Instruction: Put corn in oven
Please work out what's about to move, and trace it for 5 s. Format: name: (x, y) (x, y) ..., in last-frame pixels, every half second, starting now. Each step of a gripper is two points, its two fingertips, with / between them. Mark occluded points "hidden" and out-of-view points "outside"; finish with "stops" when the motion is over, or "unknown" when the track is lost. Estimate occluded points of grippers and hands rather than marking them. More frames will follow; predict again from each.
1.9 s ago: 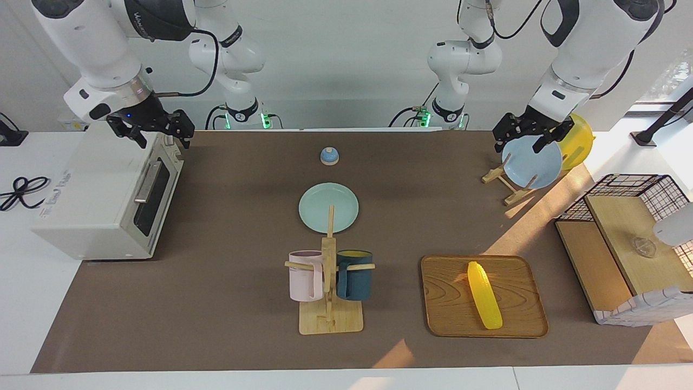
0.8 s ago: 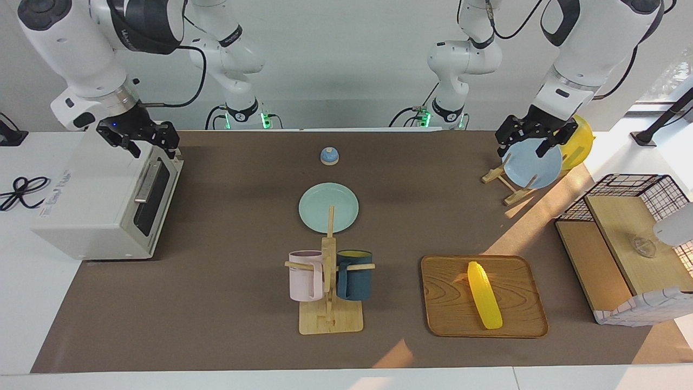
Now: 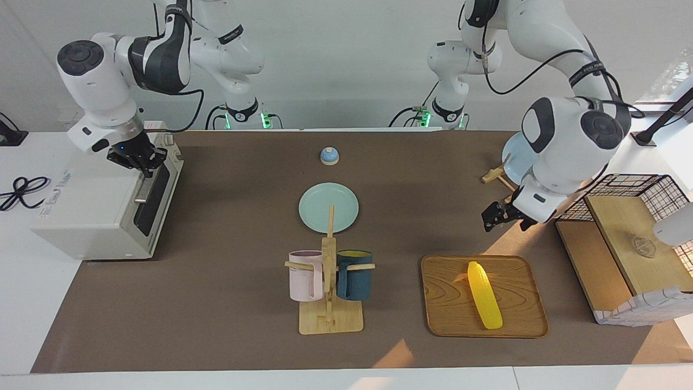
yellow corn cob: (484, 295) (484, 295) (484, 295) (484, 295) (481, 283) (433, 224) (352, 198) (331, 206) stops
oven door with glass window: (154, 196) (154, 196) (160, 197) (180, 206) (191, 212) stops
robot's left gripper: (489, 231)/(522, 230) (484, 286)/(516, 285) (475, 299)/(506, 299) (479, 301)/(498, 302) (474, 287)/(493, 287) (423, 228)/(443, 227) (342, 201)/(359, 201) (316, 208)/(332, 208) (318, 210)/(334, 210) (330, 206)/(359, 206) (437, 205)/(471, 204)
robot's right gripper: (148, 175)/(149, 175) (149, 180)/(149, 180) (161, 183)/(161, 183) (212, 205)/(212, 205) (220, 215)/(221, 215) (220, 215)/(225, 215) (197, 205)/(220, 207) (188, 204)/(219, 206) (191, 205)/(222, 207) (194, 206)/(225, 207) (229, 203)/(260, 205)

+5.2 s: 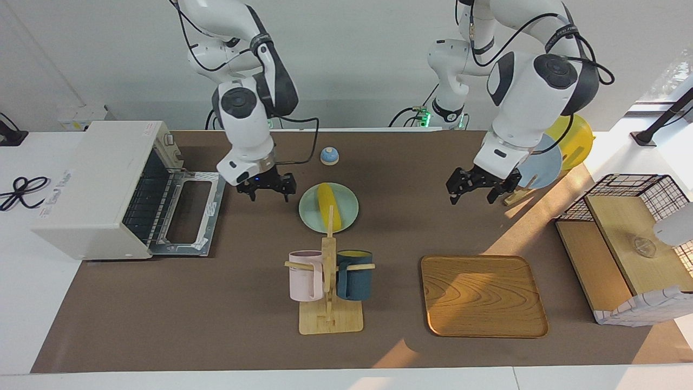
yellow corn cob: (328, 207) (328, 207) (328, 207) (328, 207) (287, 200) (199, 196) (162, 201) (148, 202) stops
pale green plate: (328, 207) (328, 207) (328, 207) (327, 207) (291, 199) (202, 192) (168, 199) (154, 201) stops
robot's left gripper: (457, 201)/(491, 200) (482, 157)/(518, 156) (480, 154)/(516, 153) (491, 155)/(527, 153) stops
robot's right gripper: (257, 199)/(288, 200) (329, 185)/(358, 186) (342, 198)/(367, 199) (348, 202)/(356, 202) (326, 198)/(327, 198) (235, 194)/(236, 194) (197, 195)/(198, 195) (183, 198)/(183, 198) (177, 200)/(185, 200) (178, 201)/(190, 201) (212, 212)/(212, 212)

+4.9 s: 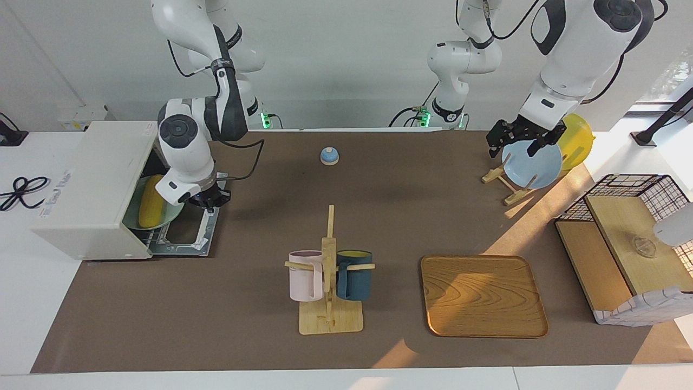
yellow corn cob: (153, 203) (153, 203) (153, 203) (153, 203) (139, 200) hidden hidden hidden hidden hidden hidden
pale green plate: (154, 202) (154, 202) (154, 202) (154, 202) (140, 200) (130, 199) stops
oven door with glass window: (191, 212) (191, 212) (191, 212) (191, 212) (173, 202) (158, 197) stops
robot's right gripper: (210, 210)/(210, 210) (229, 217)/(229, 217) (222, 217)/(222, 217) (220, 216)/(220, 216) (206, 202)/(206, 202) (150, 177)/(150, 177) (156, 145)/(166, 145) (151, 146)/(184, 144) (148, 147)/(188, 145) stops

